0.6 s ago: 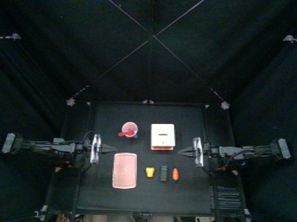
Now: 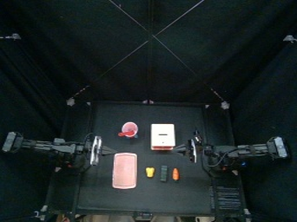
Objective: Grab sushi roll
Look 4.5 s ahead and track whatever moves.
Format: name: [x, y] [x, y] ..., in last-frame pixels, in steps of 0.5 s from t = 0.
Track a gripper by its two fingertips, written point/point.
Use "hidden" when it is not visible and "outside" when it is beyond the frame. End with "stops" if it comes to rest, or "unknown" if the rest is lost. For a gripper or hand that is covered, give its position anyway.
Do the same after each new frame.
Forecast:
right gripper: [173, 150]/[173, 148] [175, 152]/[176, 150] [178, 154]/[179, 152] [175, 161]/[180, 158] [168, 171]/[179, 168] [163, 176]/[177, 172] [160, 176]/[174, 173] [159, 176]/[172, 173] [159, 176]/[171, 173] [160, 175]/[169, 173]

